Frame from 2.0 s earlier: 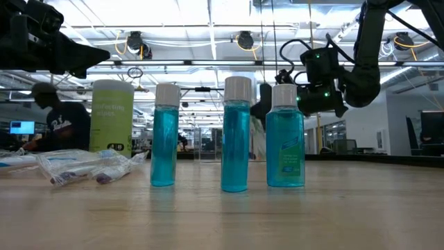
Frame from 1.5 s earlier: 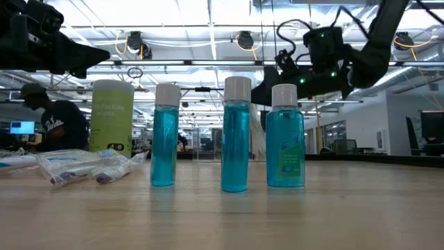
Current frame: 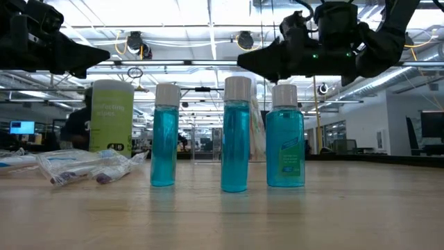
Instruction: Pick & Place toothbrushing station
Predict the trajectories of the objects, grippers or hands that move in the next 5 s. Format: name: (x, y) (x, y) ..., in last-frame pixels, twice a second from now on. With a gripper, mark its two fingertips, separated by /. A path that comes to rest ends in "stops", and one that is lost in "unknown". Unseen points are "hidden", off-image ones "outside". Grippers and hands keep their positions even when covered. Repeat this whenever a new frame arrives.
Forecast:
clear acrylic organizer: (230, 144) (230, 144) (230, 144) (230, 144) (228, 144) (222, 142) (219, 144) stops
plastic-wrapped toothbrushes: (253, 125) (253, 125) (253, 125) (253, 125) (252, 124) (255, 118) (243, 119) stops
robot's right gripper: (239, 59)/(239, 63) (245, 99)/(247, 100) (251, 103)/(255, 104) (253, 99)/(258, 100) (261, 127)/(265, 127) (258, 126)/(261, 127) (254, 119)/(258, 120) (247, 99)/(246, 103) (283, 56)/(281, 62) (317, 72)/(317, 76) (327, 72)/(328, 76)

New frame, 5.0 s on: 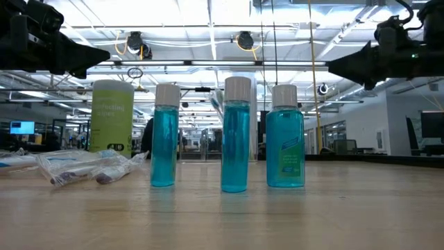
robot's left gripper: (110, 55)/(109, 55) (110, 55)/(109, 55) (110, 55)/(109, 54) (110, 54)/(109, 53) (113, 60)/(112, 59) (116, 75)/(116, 73) (158, 104)/(158, 103) (191, 137)/(192, 137) (186, 142)/(187, 142) (192, 104)/(193, 104) (148, 58)/(149, 58)
robot's right gripper: (327, 72)/(328, 76) (331, 75)/(332, 78) (331, 76)/(332, 79) (331, 76)/(332, 79) (331, 76)/(332, 79) (332, 60)/(333, 64) (333, 55)/(333, 59) (333, 55)/(333, 59) (333, 55)/(333, 59) (333, 56)/(333, 61) (339, 65)/(332, 71)

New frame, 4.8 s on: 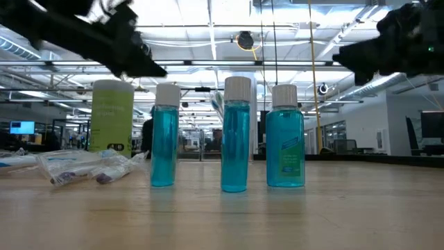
blue mouthwash bottle: (285, 138) (285, 138) (285, 138) (285, 138) (285, 138) (285, 138) (277, 125) (258, 91) (239, 57) (239, 58) (244, 73)
robot's left gripper: (166, 73)/(167, 72) (133, 58)/(134, 58) (108, 79)/(108, 79) (95, 67)/(95, 67) (97, 69)/(96, 68) (97, 69)/(96, 68) (99, 65)/(97, 64) (110, 52)/(107, 48) (139, 61)/(133, 48) (211, 59)/(212, 51) (239, 61)/(241, 52)
robot's right gripper: (338, 56)/(332, 62) (343, 77)/(334, 80) (355, 86)/(342, 90) (351, 90)/(335, 95) (322, 112)/(296, 117) (283, 130)/(266, 134) (270, 129)/(265, 129) (254, 79)/(253, 79) (238, 50)/(237, 52) (238, 51)/(237, 53) (241, 67)/(240, 69)

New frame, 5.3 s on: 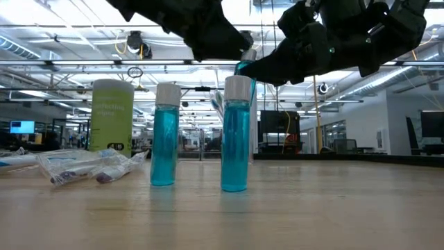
blue mouthwash bottle: (245, 76) (245, 75) (245, 74) (242, 67) (222, 61) (208, 84) (209, 103) (211, 124) (217, 139) (219, 142) (219, 142)
robot's left gripper: (244, 57)/(247, 48) (257, 61)/(259, 53) (255, 60)/(258, 55) (252, 56)/(253, 54) (227, 41)/(229, 40) (212, 73)/(214, 72) (210, 88)/(212, 87) (215, 110)/(218, 109) (220, 128)/(223, 128) (221, 130)/(224, 130) (219, 128)/(228, 126)
robot's right gripper: (242, 72)/(241, 74) (242, 72)/(241, 74) (242, 71)/(240, 73) (241, 73)/(240, 74) (243, 80)/(242, 86) (254, 62)/(253, 70) (262, 54)/(260, 63) stops

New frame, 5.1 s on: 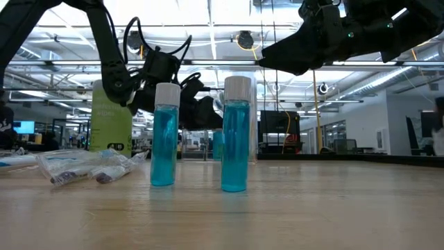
blue mouthwash bottle: (236, 135) (236, 135) (236, 135) (236, 135) (236, 135) (236, 135) (227, 135) (224, 135) (236, 134) (234, 134) (229, 133)
robot's left gripper: (219, 126)/(228, 124) (213, 92)/(221, 88) (186, 75)/(189, 67) (143, 96)/(145, 85) (140, 87)/(136, 76) (139, 89)/(135, 74) stops
robot's right gripper: (262, 54)/(260, 63) (262, 54)/(260, 63) (263, 57)/(261, 66) (273, 49)/(266, 60) (313, 59)/(290, 78) (295, 72)/(270, 92) (257, 145)/(241, 147) (255, 147)/(230, 153) (251, 152)/(227, 151) (251, 143)/(226, 146) (253, 142)/(227, 147)

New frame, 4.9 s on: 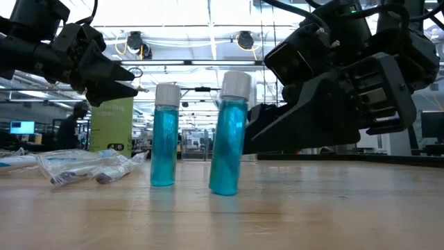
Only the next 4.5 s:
blue mouthwash bottle: (230, 133) (226, 133) (222, 133) (222, 133) (224, 133) (225, 133) (225, 133) (225, 133) (225, 133) (225, 123)
robot's right gripper: (251, 143)/(226, 147) (246, 146)/(225, 143) (262, 88)/(238, 100) (257, 82)/(244, 96) (222, 46)/(219, 64) (229, 73)/(220, 90) (225, 111)/(216, 119) (218, 152)/(213, 153) (205, 175)/(200, 171) (203, 172)/(200, 168)

